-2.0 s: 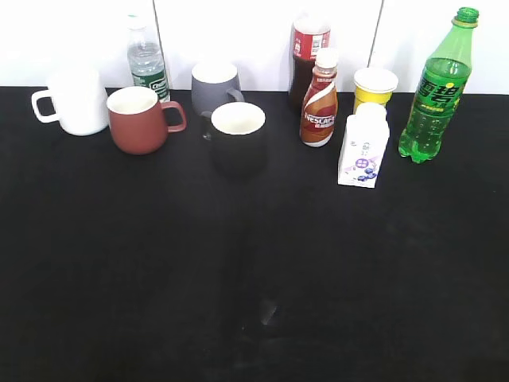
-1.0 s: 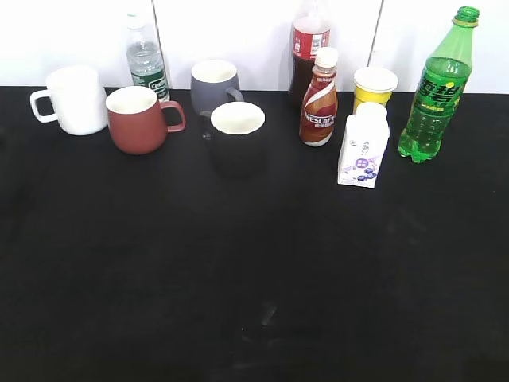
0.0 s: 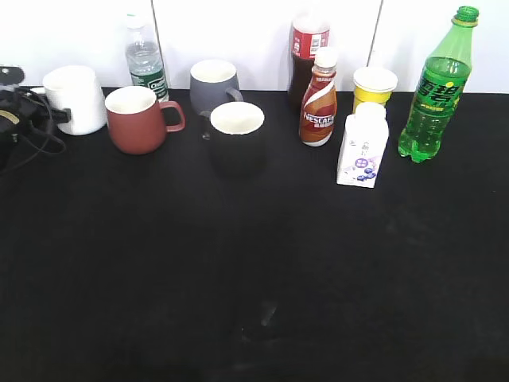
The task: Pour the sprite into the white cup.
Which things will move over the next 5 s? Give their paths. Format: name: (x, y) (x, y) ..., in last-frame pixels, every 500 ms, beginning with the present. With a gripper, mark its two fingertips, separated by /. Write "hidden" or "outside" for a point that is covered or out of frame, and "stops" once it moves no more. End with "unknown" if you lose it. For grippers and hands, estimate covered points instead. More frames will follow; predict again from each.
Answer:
white mug: (73, 100) (99, 113) (125, 131) (154, 163) (162, 172) (163, 171) (164, 167) stops
green Sprite bottle: (437, 91) (437, 91) (438, 91) (439, 90) (439, 87) (368, 72) (267, 55) (264, 67) (261, 67) (259, 61) (258, 58)
robot's left gripper: (40, 99)/(46, 99) outside (97, 96)/(103, 98) (123, 128)/(128, 130) (129, 132)/(134, 134) (133, 129)/(138, 131) (132, 125)/(137, 127) stops
robot's right gripper: outside outside outside (420, 120)/(463, 117) (407, 116)/(434, 113) (382, 17)/(412, 3) (280, 86)/(289, 50) (290, 60)/(292, 23) (296, 47)/(297, 10) (296, 41)/(297, 4) (295, 36)/outside

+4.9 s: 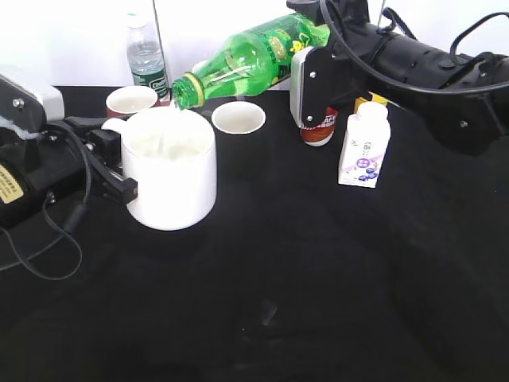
white mug: (166, 167) (162, 165) (53, 78) (45, 71) (70, 91) (73, 96) (76, 101) stops
green Sprite bottle: (258, 58) (259, 55) (290, 24) (305, 11) (336, 24) (388, 47) (441, 70) (442, 85) (437, 92) stops
robot's left gripper: (135, 123)/(140, 125) (135, 124)/(140, 126) (59, 80)/(65, 81) (3, 62)/(7, 62) (43, 92)/(50, 92) (2, 102)/(24, 98) (61, 85)/(86, 89) (67, 89)/(92, 94) (28, 244)/(67, 253) outside outside
robot's right gripper: (295, 36)/outside (295, 36)/outside (275, 30)/(301, 2) (274, 29)/(303, 13) (275, 29)/(303, 14) (297, 22)/(327, 12) (429, 83)/(457, 81) (406, 117)/(444, 112) (457, 208)/(506, 204) outside outside

